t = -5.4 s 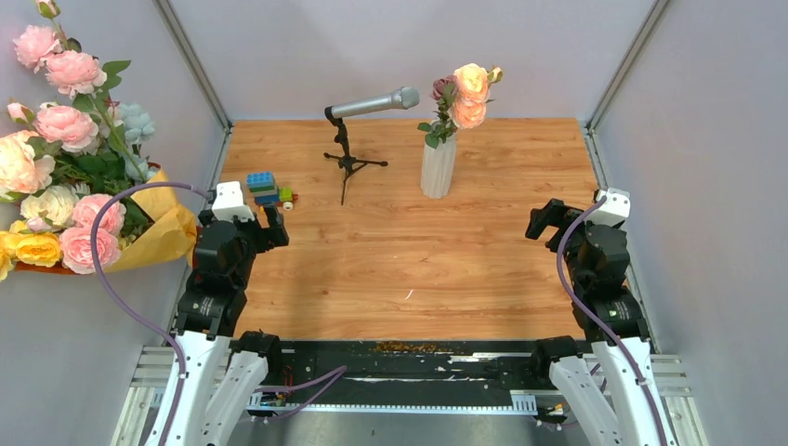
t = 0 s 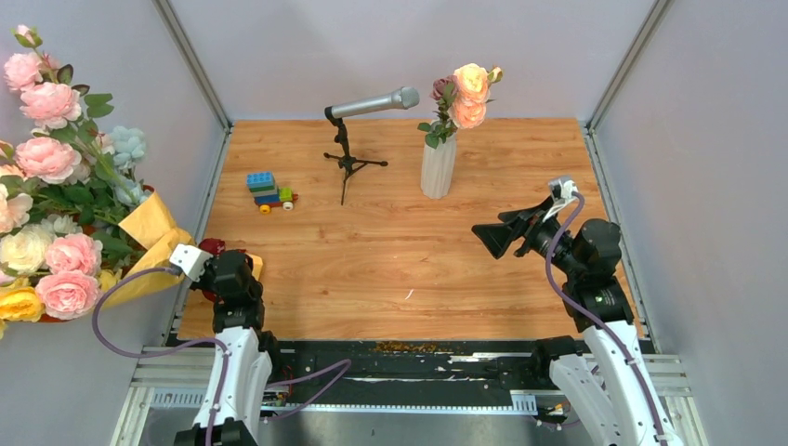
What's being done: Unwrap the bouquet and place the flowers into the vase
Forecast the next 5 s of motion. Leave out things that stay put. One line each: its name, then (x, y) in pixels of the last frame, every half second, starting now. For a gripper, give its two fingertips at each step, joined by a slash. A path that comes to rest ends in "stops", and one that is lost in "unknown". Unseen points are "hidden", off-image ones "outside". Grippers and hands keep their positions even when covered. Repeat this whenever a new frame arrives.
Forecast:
flower bouquet wrapped in yellow paper: (76, 207) (90, 219) (104, 232) (117, 244) (131, 257) (145, 269) (158, 282) (172, 294) (185, 307) (192, 312) (193, 313)
dark red ribbon: (218, 259) (225, 256) (233, 253) (240, 250) (247, 248) (255, 245) (262, 242) (269, 239) (277, 236) stops
robot's left gripper: (197, 265)/(197, 265) (189, 274)/(196, 260) (182, 278)/(193, 255) (181, 268)/(197, 239) (189, 246)/(189, 246) (201, 233)/(201, 233) (217, 234)/(217, 234) (246, 243)/(246, 243) (249, 258)/(271, 239) (238, 242)/(269, 223) (219, 238)/(257, 226)
robot's right gripper: (473, 226)/(497, 214) (470, 222)/(493, 210) (468, 220)/(491, 207) (466, 223)/(489, 208) (467, 226)/(490, 210) (468, 229)/(491, 212) (467, 231)/(490, 213) (440, 250)/(460, 228) (397, 270)/(417, 247) (335, 249)/(355, 230) (309, 230)/(327, 216)

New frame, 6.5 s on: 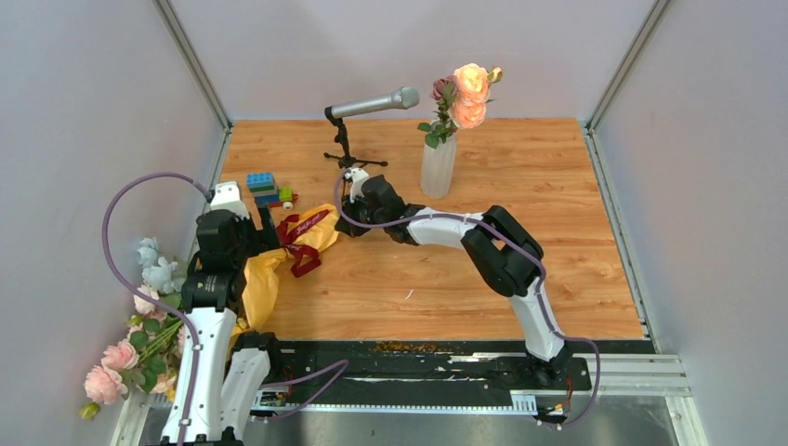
flower bouquet wrapped in yellow paper: (203, 308) (215, 305) (224, 303) (224, 303) (238, 301) (240, 301) (240, 301) (241, 300) (293, 271) (323, 245) (325, 227)
dark red ribbon: (299, 241) (315, 250) (329, 257) (329, 258) (344, 283) (345, 288) (344, 289) (343, 290) (385, 297) (404, 297) (390, 291)
colourful toy brick car: (267, 191) (267, 191) (267, 191) (267, 191) (267, 191) (267, 191) (267, 191) (267, 191) (267, 191) (265, 185) (260, 175)
robot's left gripper: (234, 234)/(272, 227) (251, 230)/(288, 227) (238, 231)/(276, 225) (236, 232)/(274, 225) (236, 232)/(275, 226) (236, 232)/(274, 226) (235, 232)/(274, 225) (235, 232)/(274, 225) (236, 232)/(275, 226) (236, 223)/(275, 217) (232, 223)/(271, 216)
robot's right gripper: (338, 226)/(338, 225) (369, 256)/(370, 256) (356, 252)/(374, 229) (323, 253)/(331, 228) (354, 300)/(361, 278) (330, 286)/(339, 258) (322, 304)/(328, 275) (325, 292)/(328, 277) (359, 298)/(361, 294) (409, 285)/(412, 282) (396, 282)/(399, 280)

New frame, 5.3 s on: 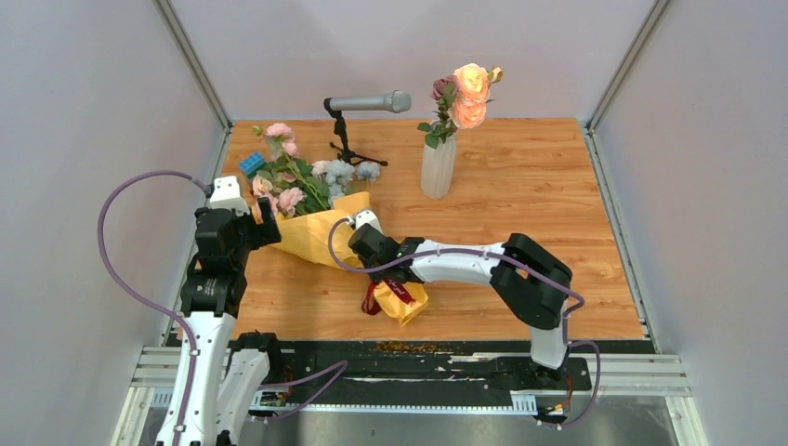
dark red ribbon: (383, 288) (368, 277) (366, 277) (367, 272) (369, 271) (369, 270) (368, 267) stops
robot's left gripper: (233, 223)/(272, 216) (236, 223)/(274, 217) (267, 230)/(303, 227) (331, 273)/(358, 273) (362, 279)/(386, 276) (367, 280)/(382, 277) (370, 278)/(370, 277) (360, 282)/(360, 282) (353, 280)/(353, 280) stops
robot's right gripper: (372, 267)/(376, 265) (359, 254)/(363, 253) (352, 261)/(380, 246) (392, 297)/(411, 283) (418, 277)/(441, 267) (430, 276)/(454, 267) (428, 277)/(453, 267) (412, 274)/(433, 264) (382, 263)/(398, 253) (371, 257)/(379, 250) (376, 247)/(376, 247)

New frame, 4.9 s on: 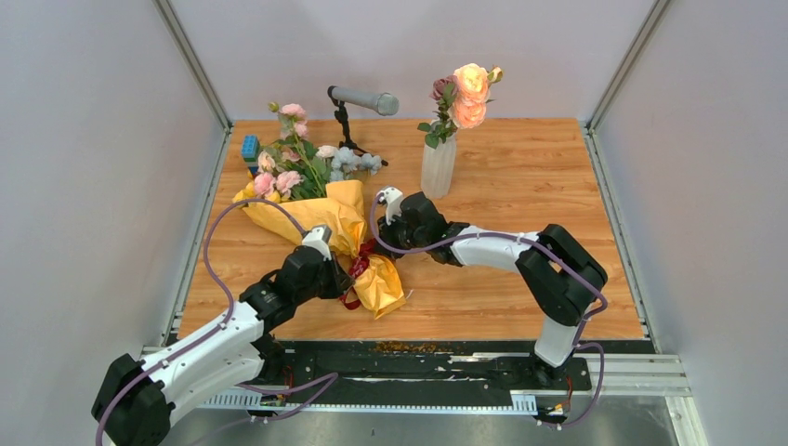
robot's right gripper: (375, 248)/(375, 248) (374, 244)/(374, 244) (378, 242)/(381, 240) (376, 253)/(385, 244) (371, 248)/(378, 241) (374, 252)/(380, 245) (376, 248)/(384, 240) (373, 248)/(379, 240) (374, 241)/(374, 240) (381, 234)/(382, 233) (392, 234)/(392, 234)

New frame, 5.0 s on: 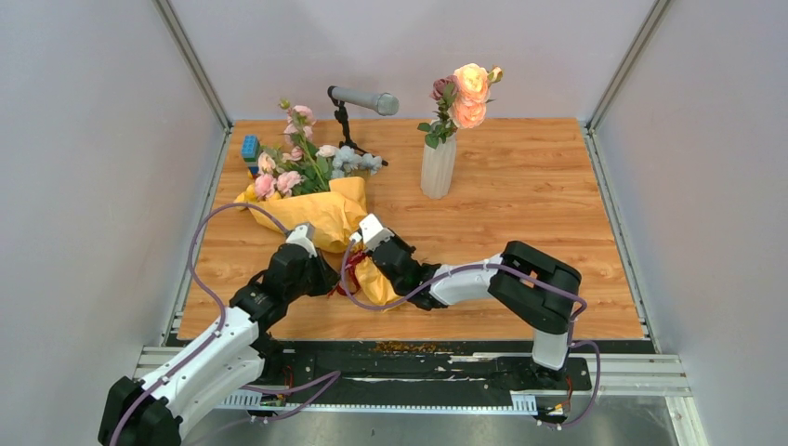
dark red ribbon: (352, 266) (354, 261) (364, 257) (372, 252) (374, 249) (379, 251) (371, 250) (357, 257) (358, 261) (369, 260) (376, 259)
robot's left gripper: (340, 275)/(340, 275) (331, 268)/(331, 268) (319, 263)/(319, 263) (305, 257)/(305, 257) (290, 249)/(290, 249) (285, 250)/(285, 250) (251, 237)/(251, 237) (190, 246)/(190, 246) (172, 260)/(215, 241) (258, 236)/(293, 233) (320, 276)/(347, 274)
robot's right gripper: (391, 234)/(392, 234) (408, 237)/(408, 237) (437, 231)/(438, 231) (466, 225)/(466, 225) (487, 220)/(487, 220) (502, 223)/(503, 223) (507, 223)/(508, 223) (510, 228)/(511, 228) (503, 224)/(529, 230) (445, 240)/(470, 237) (371, 294)/(388, 284)

